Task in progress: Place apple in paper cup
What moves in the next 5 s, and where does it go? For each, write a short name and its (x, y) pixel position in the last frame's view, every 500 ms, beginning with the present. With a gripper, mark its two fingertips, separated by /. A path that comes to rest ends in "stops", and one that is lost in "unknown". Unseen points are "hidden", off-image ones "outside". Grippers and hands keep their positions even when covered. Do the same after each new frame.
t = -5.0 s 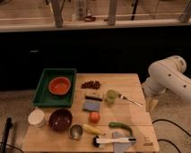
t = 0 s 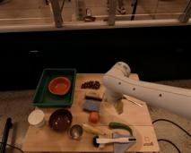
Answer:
robot's right gripper: (119, 113)/(105, 96) (111, 113)/(97, 97) (105, 114)/(90, 99) (104, 115)/(88, 102) (103, 116)/(86, 103) (102, 116)/(85, 105) (102, 116)/(84, 106) (102, 118)/(84, 108) (103, 119)/(84, 110) (102, 121)/(84, 112) (98, 122)/(88, 117)

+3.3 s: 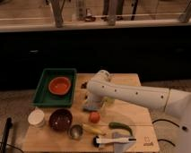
red apple: (94, 117) (94, 117) (94, 117) (94, 117) (92, 118) (91, 119) (91, 119) (90, 120) (89, 121) (88, 122) (88, 122)
robot's right gripper: (102, 117)/(84, 107) (102, 118)/(84, 109) (102, 120)/(84, 111) (100, 122)/(86, 116) (93, 120)/(91, 119) (91, 119)/(90, 118) (90, 116)/(88, 115) (88, 113)/(86, 112) (90, 116)/(81, 114) (84, 118)/(82, 118) (83, 122)/(81, 121)

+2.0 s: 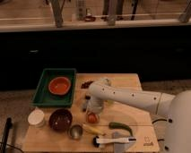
red apple: (92, 118) (91, 119) (91, 119) (90, 120) (89, 121) (88, 122) (88, 122) (87, 123) (86, 124) (84, 121) (79, 116)
robot's right gripper: (93, 120)/(91, 119) (91, 119)/(90, 118) (90, 116)/(88, 115) (88, 113)/(86, 112) (90, 116)/(81, 114) (84, 118)/(82, 118) (83, 122)/(81, 121) (81, 124)/(80, 123) (82, 125)/(80, 124) (81, 126)/(80, 125) (76, 116)/(74, 116)

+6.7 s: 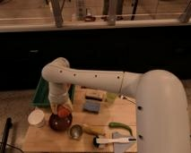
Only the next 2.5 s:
red apple: (64, 111) (59, 110) (53, 110) (49, 110) (46, 110) (44, 109)
robot's right gripper: (60, 114)/(58, 115) (55, 114)/(54, 114) (49, 114)/(47, 115) (46, 115)/(44, 115) (42, 114)/(40, 115) (39, 114)/(37, 115)

